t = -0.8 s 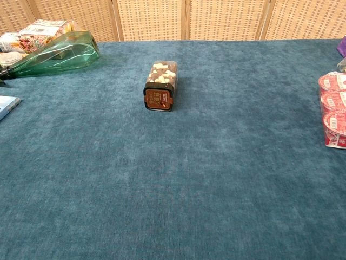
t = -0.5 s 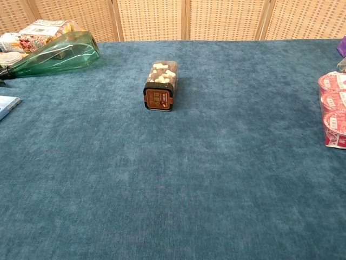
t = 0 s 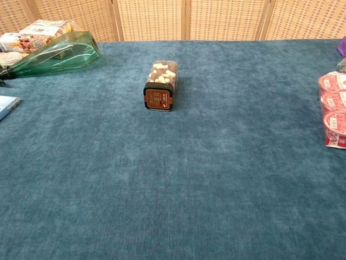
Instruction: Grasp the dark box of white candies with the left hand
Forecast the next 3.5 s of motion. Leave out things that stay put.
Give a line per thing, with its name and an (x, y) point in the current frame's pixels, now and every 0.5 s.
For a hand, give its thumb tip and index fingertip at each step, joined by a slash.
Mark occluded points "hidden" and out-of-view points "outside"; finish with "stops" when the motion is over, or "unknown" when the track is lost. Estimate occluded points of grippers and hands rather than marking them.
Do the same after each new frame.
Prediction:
clear candy box with dark lid: (161, 85) (161, 85) (161, 85) (161, 85) (170, 85) (174, 86) (159, 64) hidden
left robot hand: outside (28, 78)/(62, 33) (97, 86)/(126, 42) (132, 87)/(162, 46) (156, 93)/(188, 55) (164, 99)/(188, 71) (155, 80)/(169, 53) outside

